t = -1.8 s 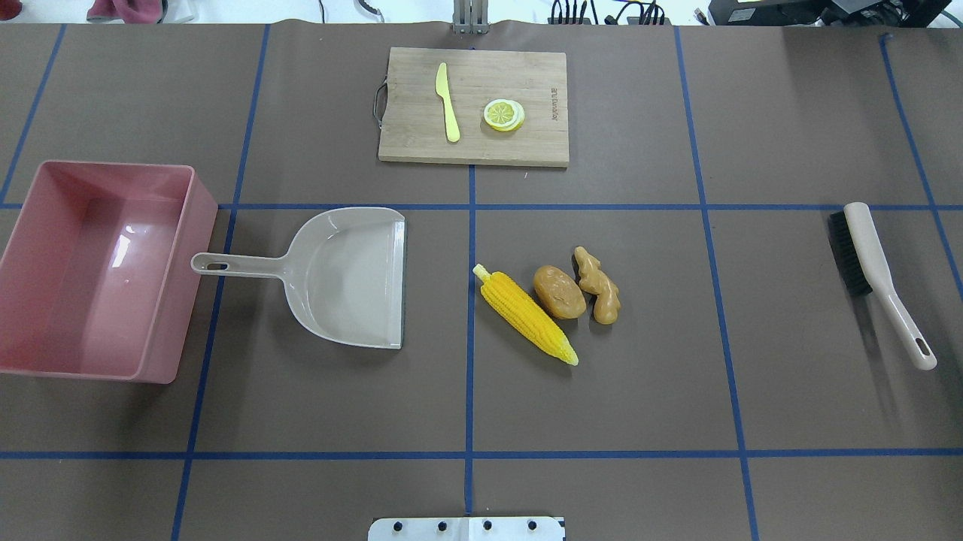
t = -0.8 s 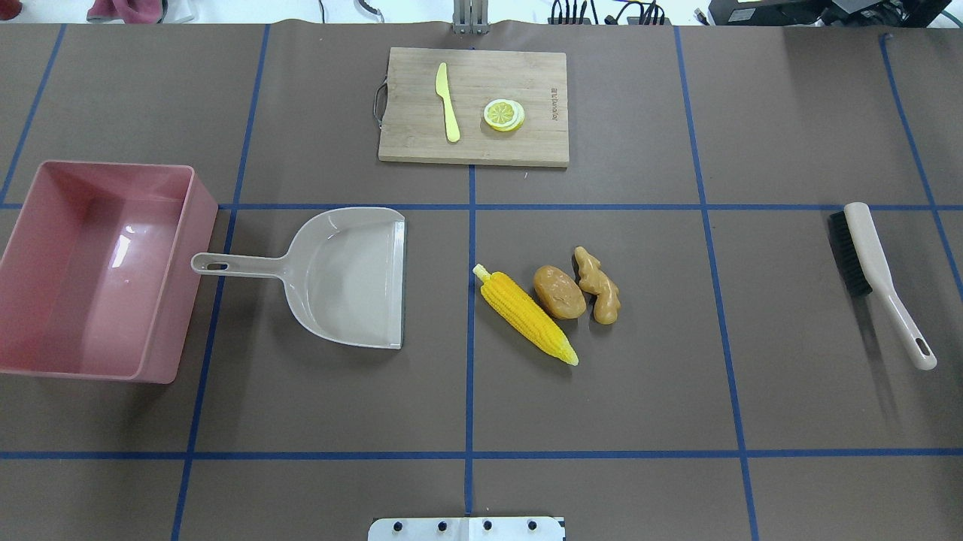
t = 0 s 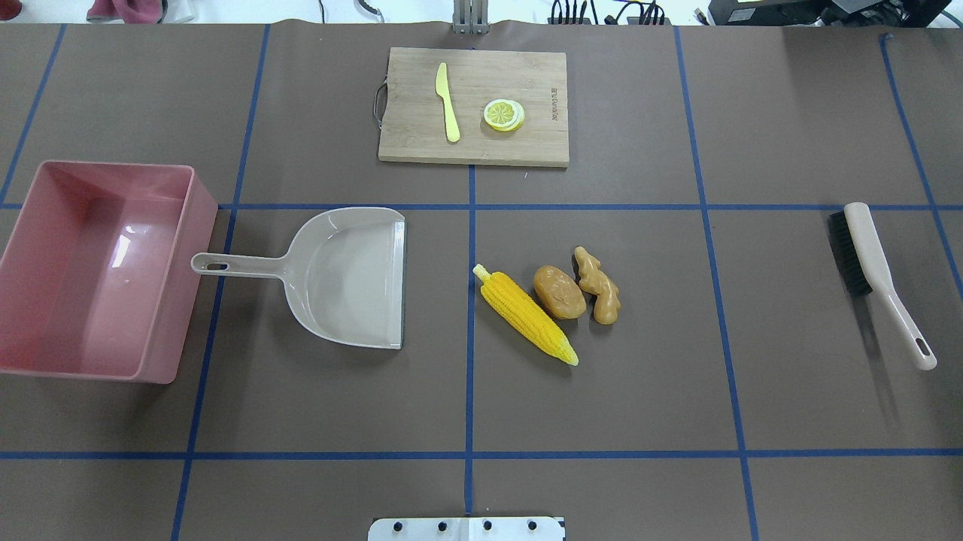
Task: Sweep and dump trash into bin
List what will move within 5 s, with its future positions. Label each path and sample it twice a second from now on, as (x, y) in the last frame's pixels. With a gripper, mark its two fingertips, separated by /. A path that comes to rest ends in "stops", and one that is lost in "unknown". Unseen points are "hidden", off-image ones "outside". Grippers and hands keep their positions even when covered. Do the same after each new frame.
white brush with black bristles: (874, 274) (874, 274) (874, 274) (874, 274) (874, 274) (874, 274) (874, 274) (877, 271) (881, 269) (878, 261) (866, 243)
robot's left gripper: outside outside outside outside/(24, 173) (74, 147)/(114, 197) (201, 197)/(223, 255) (259, 250)/(263, 308) (237, 234)/(235, 291) (228, 231)/(227, 285) (247, 236)/(246, 289) (254, 250)/(253, 283)
robot's right gripper: outside outside outside outside (917, 279)/outside (893, 314)/(955, 318) (886, 330)/(948, 333) (892, 335)/(927, 337) (896, 335)/(914, 336) (895, 320)/(912, 320) (894, 302)/(911, 303)

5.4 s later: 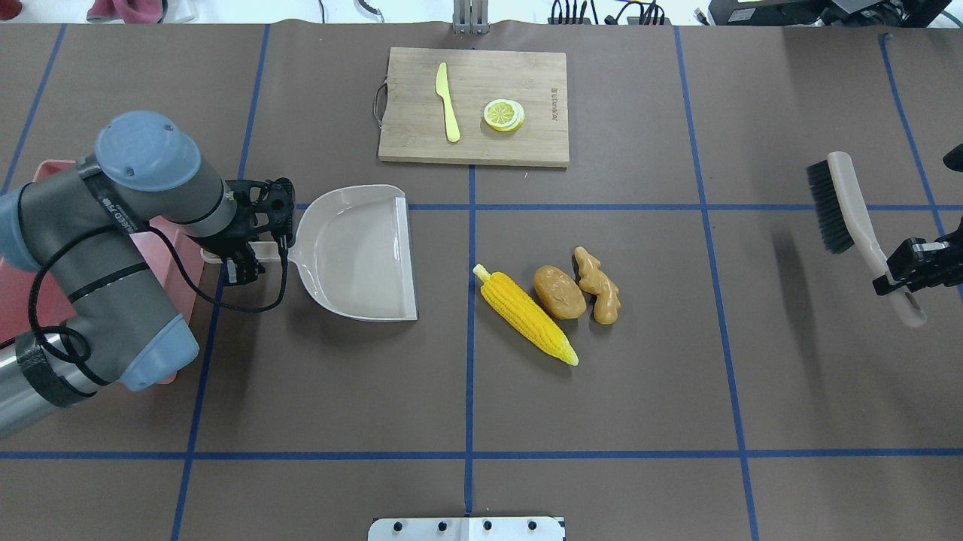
white dustpan: (340, 254) (370, 249) (393, 263) (407, 279) (414, 287) stops
white brush with black bristles: (856, 228) (854, 234) (854, 271) (821, 314) (752, 329) (700, 326) (653, 320) (605, 323) (558, 346) (517, 357) (490, 353)
yellow corn cob: (527, 316) (527, 316) (527, 316) (527, 316) (527, 316) (527, 316) (526, 316) (518, 324) (497, 344) (473, 348) (448, 341)
brown potato: (558, 292) (558, 292) (558, 292) (558, 292) (558, 292) (558, 292) (556, 291) (532, 287) (488, 280) (453, 270) (428, 264)
tan ginger root: (597, 286) (597, 286) (597, 286) (597, 286) (597, 286) (597, 286) (593, 285) (561, 285) (519, 289) (485, 283) (460, 277)
robot's left gripper: (261, 253)/(261, 273) (292, 239)/(291, 259) (318, 258)/(317, 277) (332, 268)/(330, 288) (339, 274)/(336, 294) (338, 281)/(335, 301) stops
robot's right gripper: (875, 291)/(890, 292) (870, 295)/(885, 297) (891, 340)/(905, 343) (853, 386)/(867, 386) (773, 394)/(788, 394) (718, 400)/(733, 399) (667, 384)/(682, 383) (618, 383)/(633, 382) (558, 416)/(574, 416) (510, 426)/(527, 426) (481, 424)/(499, 425)

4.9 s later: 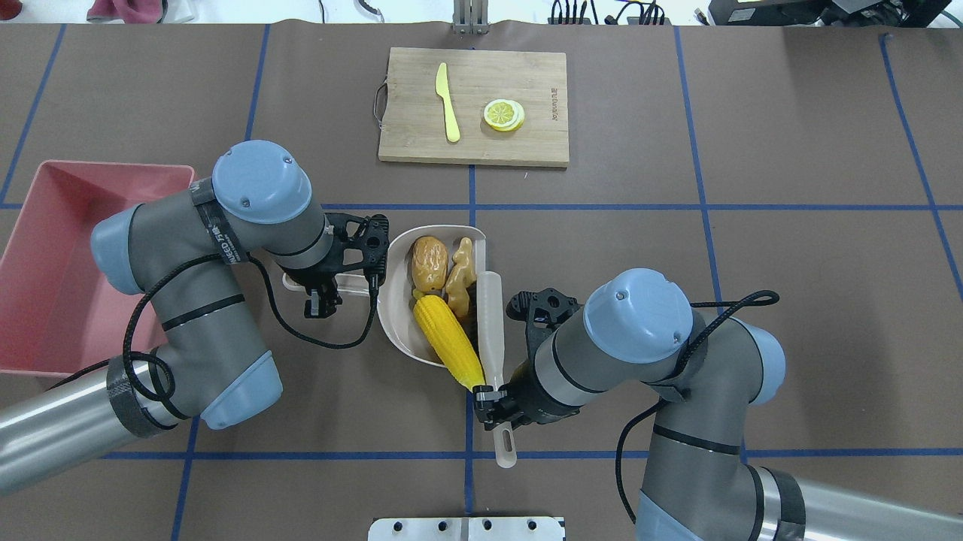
white dustpan: (417, 293) (417, 293) (417, 295) (417, 295) (418, 289) (426, 281) (427, 279) (429, 275) (430, 272) (428, 266) (426, 253)
white brush with black bristles: (491, 355) (489, 349) (506, 338) (523, 334) (554, 354) (565, 384) (565, 388) (546, 384) (527, 380) (530, 366) (557, 343)
yellow corn cob: (448, 341) (446, 340) (453, 331) (457, 331) (464, 333) (475, 326) (476, 325) (468, 317) (460, 309) (460, 300) (465, 285)
brown potato: (429, 264) (427, 264) (427, 266) (426, 265) (428, 259) (434, 251) (435, 249) (435, 246) (435, 243) (433, 238) (432, 225)
tan ginger root: (460, 277) (458, 277) (462, 276) (462, 275) (463, 269) (470, 260) (472, 258) (472, 254) (471, 251) (471, 244) (472, 229)
robot's left gripper: (340, 283)/(337, 303) (340, 283)/(338, 303) (342, 283)/(339, 302) (342, 281)/(339, 301) (346, 278)/(344, 298) (355, 276)/(355, 296) (360, 274)/(360, 294) (363, 271)/(363, 292) stops
robot's right gripper: (486, 425)/(504, 425) (481, 421)/(499, 421) (498, 408)/(517, 410) (513, 406)/(533, 408) (543, 426)/(562, 429) (552, 453)/(572, 457) (553, 456)/(572, 459) (530, 450)/(549, 454) (500, 442)/(519, 446) (502, 430)/(521, 435) (522, 407)/(541, 413)

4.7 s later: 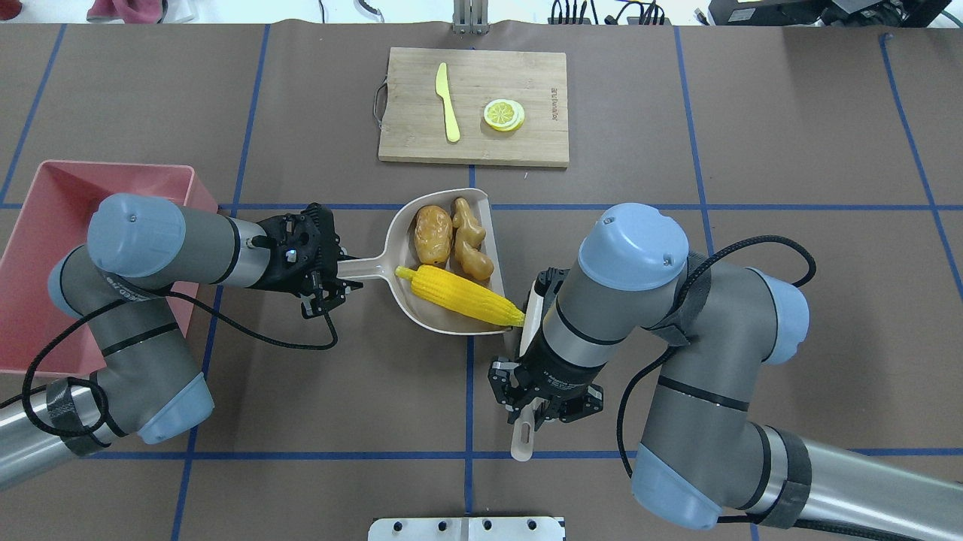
white dustpan: (426, 263) (426, 244) (425, 224) (402, 183) (363, 145) (298, 111) (220, 89) (138, 87) (50, 93) (9, 123) (2, 136)
white brush with black bristles: (536, 358) (574, 331) (613, 305) (677, 270) (748, 259) (831, 283) (854, 287) (843, 273) (827, 261) stops
yellow corn cob: (462, 296) (467, 277) (470, 256) (450, 219) (414, 181) (354, 142) (279, 112) (203, 104) (103, 99) (32, 104) (16, 113)
brown potato: (432, 236) (433, 217) (432, 198) (402, 161) (356, 123) (286, 86) (198, 67) (114, 75) (13, 89) hidden hidden
tan ginger root: (471, 240) (473, 220) (472, 199) (445, 159) (402, 119) (335, 76) (250, 49) (166, 49) (57, 52) hidden hidden
robot's left gripper: (359, 266)/(361, 286) (361, 259)/(364, 280) (358, 239)/(362, 260) (346, 223)/(351, 245) (293, 172)/(300, 194) (218, 146)/(229, 168) (134, 142)/(149, 164) (53, 161)/(72, 180) outside outside outside
robot's right gripper: (509, 420)/(528, 425) (536, 400)/(556, 406) (588, 369)/(608, 376) (668, 340)/(687, 344) (761, 317)/(780, 316) (864, 351)/(883, 349) (876, 353)/(893, 351) (859, 334)/(876, 333) (842, 321)/(858, 321) stops

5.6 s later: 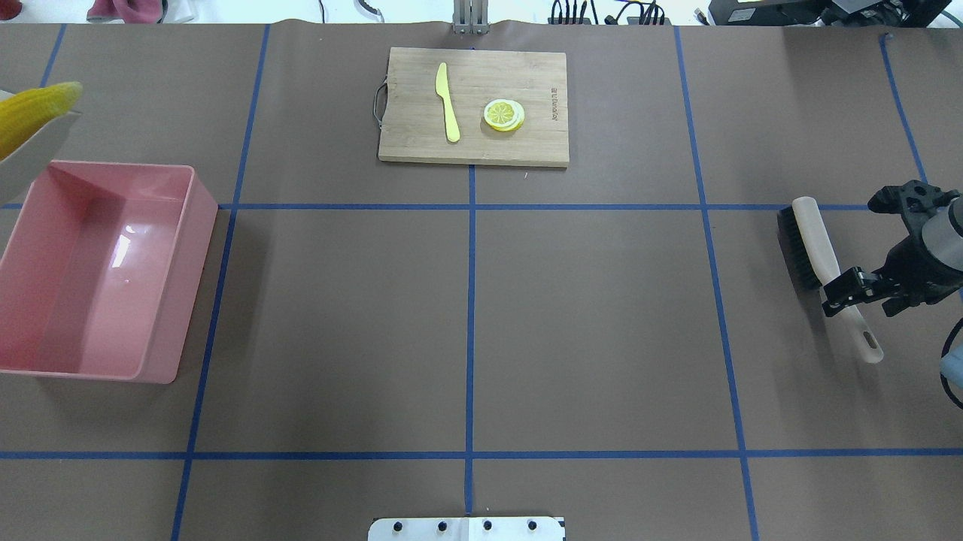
white dustpan: (2, 147) (2, 196) (4, 246) (3, 275) (5, 309) (6, 340) (7, 358) (7, 361) (13, 295) (51, 215) (147, 236)
yellow corn cob: (9, 123) (12, 170) (21, 220) (17, 244) (26, 267) (47, 285) (80, 314) (87, 355) stops
tan ginger root: hidden hidden hidden hidden hidden (95, 264) (112, 241) (114, 237) (114, 237) hidden hidden
robot's left gripper: outside outside outside outside outside outside outside outside outside outside (24, 277)/(36, 303)
robot's right gripper: (824, 312)/(877, 312) (872, 275)/(930, 279) outside outside outside outside outside outside outside outside outside

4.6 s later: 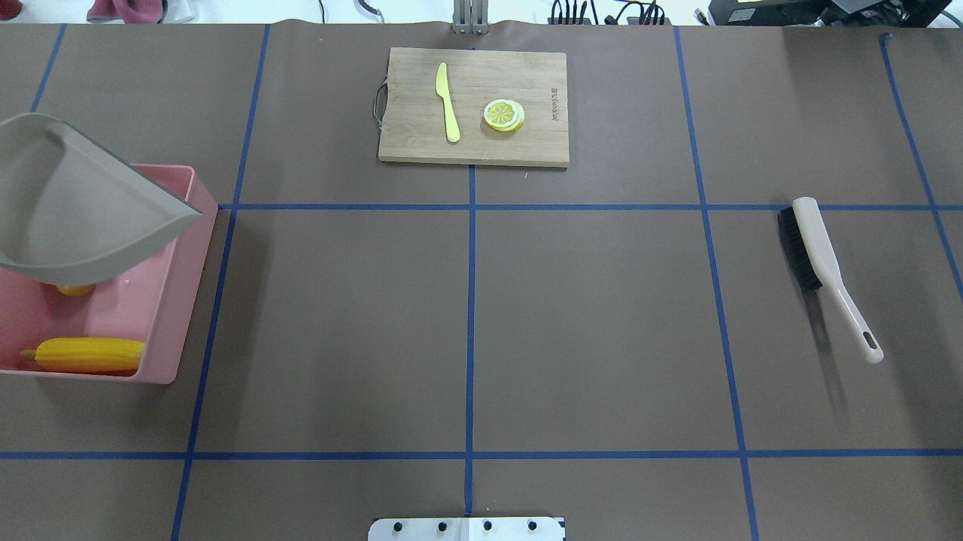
white dustpan: (57, 203) (162, 239) (260, 259) (340, 282) (369, 336) (373, 345) (381, 347) stops
robot's left gripper: outside (46, 277)/(56, 304) (160, 253)/(160, 280) (265, 266)/(263, 289) (294, 316)/(290, 338) (299, 329)/(296, 351) (312, 319)/(308, 352) (260, 267)/(256, 331) (133, 161)/(161, 221) outside/(36, 160) outside

